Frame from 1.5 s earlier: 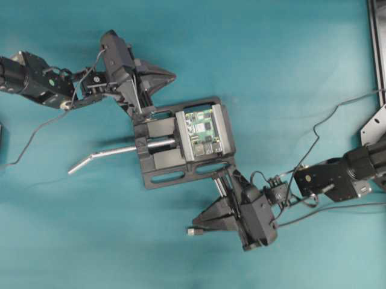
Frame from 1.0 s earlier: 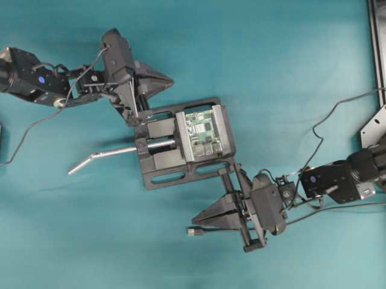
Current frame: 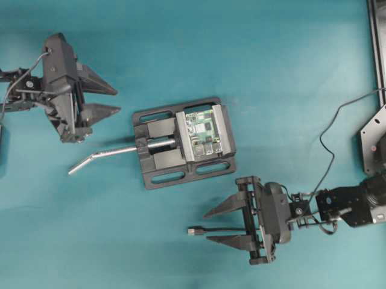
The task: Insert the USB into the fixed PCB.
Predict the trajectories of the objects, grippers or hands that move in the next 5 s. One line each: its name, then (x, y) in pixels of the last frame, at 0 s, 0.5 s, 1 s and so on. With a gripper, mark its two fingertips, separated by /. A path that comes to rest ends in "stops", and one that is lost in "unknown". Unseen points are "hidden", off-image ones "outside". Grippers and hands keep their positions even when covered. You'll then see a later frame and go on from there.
USB plug on black cable: (195, 231) (195, 231) (195, 231) (195, 231) (195, 231) (196, 232) (203, 220) (211, 203) (216, 194) (220, 187) (223, 181)
robot's left gripper: (121, 83)/(127, 113) (102, 87)/(107, 120) (76, 93)/(79, 128) (48, 93)/(49, 128) (38, 97)/(39, 132) (38, 93)/(40, 128) stops
robot's right gripper: (210, 241)/(207, 213) (208, 246)/(205, 218) (205, 243)/(204, 217) (203, 242)/(202, 216) (204, 238)/(204, 219) (205, 234)/(205, 223) (206, 225)/(207, 214) (214, 207)/(218, 197) (214, 202)/(220, 193) (218, 195)/(226, 188) (222, 187)/(231, 182)

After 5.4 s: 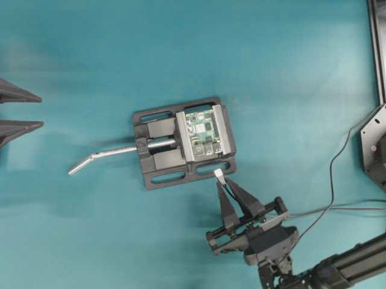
USB plug on black cable: (220, 177) (215, 176) (216, 173) (219, 167) (222, 162) (221, 161) (220, 160) stops
robot's right gripper: (219, 183)/(228, 179) (212, 182)/(222, 179) (212, 178)/(222, 176) (215, 172)/(225, 171) (218, 166)/(228, 164) (217, 165)/(226, 163) (217, 165)/(226, 163) (219, 163)/(229, 161) (218, 160)/(227, 158) (215, 158)/(224, 157) (213, 156)/(223, 154)

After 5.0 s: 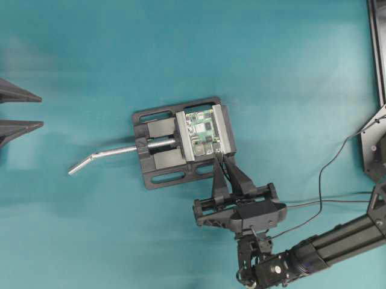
robot's right gripper: (213, 156)/(223, 154) (211, 155)/(221, 153) (211, 155)/(221, 153) (212, 156)/(222, 154) (213, 159)/(223, 157) (214, 161)/(224, 159) (210, 172)/(229, 168) (213, 173)/(237, 165) (228, 162)/(252, 146) (231, 169)/(253, 146) (232, 171)/(251, 144)

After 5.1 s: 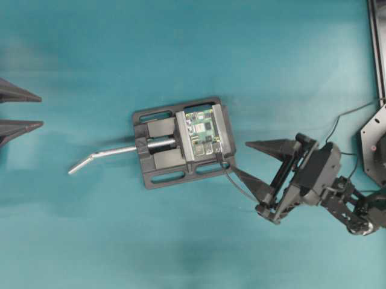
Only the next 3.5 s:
robot's right gripper: (233, 170)/(250, 142) (241, 160)/(254, 129) (252, 144)/(262, 111) (283, 133)/(290, 101) (312, 120)/(317, 87) (323, 121)/(328, 89) (328, 122)/(332, 90) (332, 131)/(333, 99)

